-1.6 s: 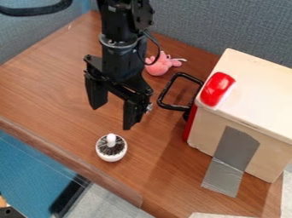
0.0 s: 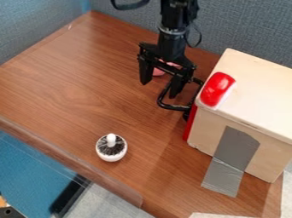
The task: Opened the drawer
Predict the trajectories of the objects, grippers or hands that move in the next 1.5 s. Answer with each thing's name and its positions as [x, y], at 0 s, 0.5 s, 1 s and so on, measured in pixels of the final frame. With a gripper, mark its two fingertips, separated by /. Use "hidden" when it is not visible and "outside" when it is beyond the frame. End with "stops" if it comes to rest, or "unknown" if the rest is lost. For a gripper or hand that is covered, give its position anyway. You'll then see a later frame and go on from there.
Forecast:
wooden drawer with red front and black handle: [217, 112] [214, 110] [196, 102] [177, 94]
black robot gripper: [145, 84]/[172, 97] [143, 93]/[168, 105] [133, 89]/[149, 97] [122, 86]/[130, 89]

